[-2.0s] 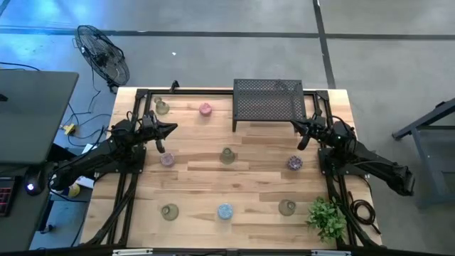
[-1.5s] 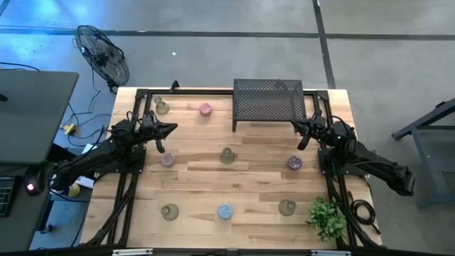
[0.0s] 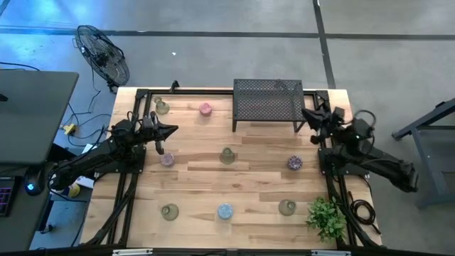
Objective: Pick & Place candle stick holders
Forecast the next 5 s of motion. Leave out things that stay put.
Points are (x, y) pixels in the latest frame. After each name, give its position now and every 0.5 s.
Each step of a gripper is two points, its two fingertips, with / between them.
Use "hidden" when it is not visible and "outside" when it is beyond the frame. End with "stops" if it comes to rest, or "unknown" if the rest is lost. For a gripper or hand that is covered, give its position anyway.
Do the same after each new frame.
dark purple patterned candle tin: (294, 163) hidden hidden hidden hidden hidden hidden (287, 157) hidden hidden hidden
robot's right gripper: (301, 110)/(301, 110) (280, 131)/(280, 131) (292, 151)/(292, 151) (289, 164)/(298, 158) (289, 163)/(299, 153) (290, 168)/(298, 157) (290, 169)/(298, 158) (286, 169)/(293, 161) (274, 144)/(283, 136) (282, 93)/(292, 88) (286, 88)/(296, 83)

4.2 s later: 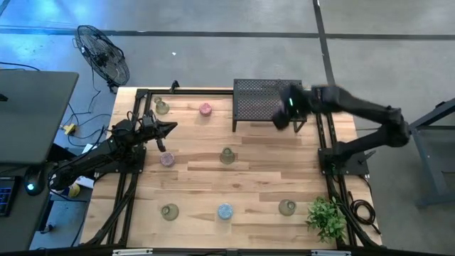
robot's right gripper: (276, 116)/(286, 109) (287, 89)/(297, 84) (288, 88)/(299, 83) (289, 87)/(299, 83) (288, 89)/(299, 86) (288, 91)/(300, 86) (288, 91)/(300, 86) (291, 91)/(303, 87) (288, 92)/(301, 87) (291, 89)/(306, 82) (293, 98)/(302, 92)

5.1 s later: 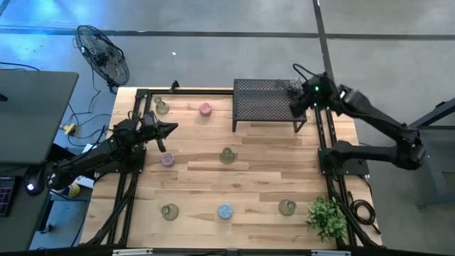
green glass candlestick holder: (227, 156) (227, 156) (227, 156) (227, 156) (227, 156) (227, 156) (227, 156) (227, 156) (227, 156) (245, 144) (265, 127)
robot's left gripper: (178, 125)/(178, 126) (179, 125)/(180, 125) (181, 125)/(181, 125) (186, 124)/(186, 124) (196, 128)/(196, 128) (204, 126)/(204, 126) (199, 123)/(199, 123) stops
robot's right gripper: (293, 99)/(299, 96) (298, 95)/(298, 95) (296, 92)/(296, 92) (288, 97)/(288, 97) (271, 118)/(271, 118) (256, 141)/(257, 140) (233, 155)/(237, 144) (224, 160)/(228, 144) (223, 156)/(226, 147) (235, 145)/(238, 138) (294, 109)/(300, 105)

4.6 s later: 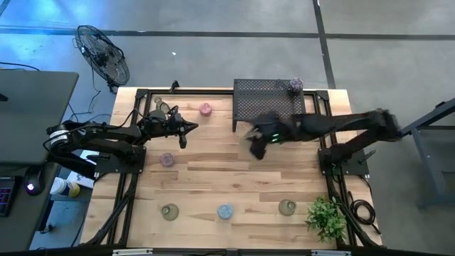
green glass candlestick holder: (250, 141) (269, 123) (289, 106) (297, 100) stops
robot's left gripper: (198, 125)/(198, 125) (198, 124)/(198, 124) (198, 124)/(198, 124) (198, 124)/(198, 124) (198, 124)/(198, 124) (201, 123)/(201, 123) (198, 112)/(199, 113) (202, 103)/(209, 112) (201, 101)/(209, 111) (202, 104)/(209, 114) (202, 107)/(208, 115)
robot's right gripper: (247, 137)/(250, 131) (296, 107)/(302, 103) (296, 97)/(302, 93) (295, 95)/(301, 92) (294, 97)/(303, 92) (297, 84)/(307, 77) (280, 111)/(281, 110) (276, 121)/(276, 121) stops

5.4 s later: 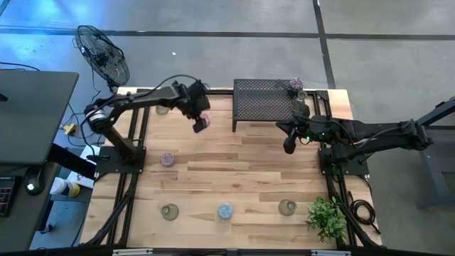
pink candle tin: (203, 120) (219, 133) (236, 146) (245, 155) stops
robot's left gripper: (203, 117)/(206, 127) (234, 150)/(236, 162) (245, 147)/(247, 159) (245, 149)/(247, 162) (241, 147)/(241, 161) (222, 150)/(222, 159) (215, 147)/(215, 147) (207, 133)/(207, 133) (206, 134)/(206, 135) (204, 138)/(204, 138) (204, 138)/(204, 138)
robot's right gripper: (275, 124)/(275, 124) (274, 140)/(274, 140) (275, 143)/(275, 143) (275, 142)/(275, 142) (275, 143)/(275, 142) (267, 148)/(267, 148) (274, 154)/(274, 154) (261, 165)/(261, 165) (252, 156)/(254, 152) (240, 165)/(247, 150) (239, 164)/(246, 148)

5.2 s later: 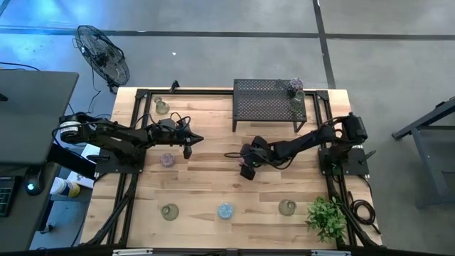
pink candle tin: (245, 156) (245, 151) (251, 117) (275, 75) (276, 76) (277, 78) (278, 79) (280, 82) stops
robot's right gripper: (239, 165)/(245, 151) (239, 165)/(243, 154) (247, 112)/(257, 102) (266, 83)/(277, 79) (269, 83)/(280, 78) (270, 82)/(281, 78) (272, 85)/(283, 80) (272, 86)/(283, 80) (271, 87)/(284, 81) (270, 79)/(283, 72) (283, 87)/(285, 86)

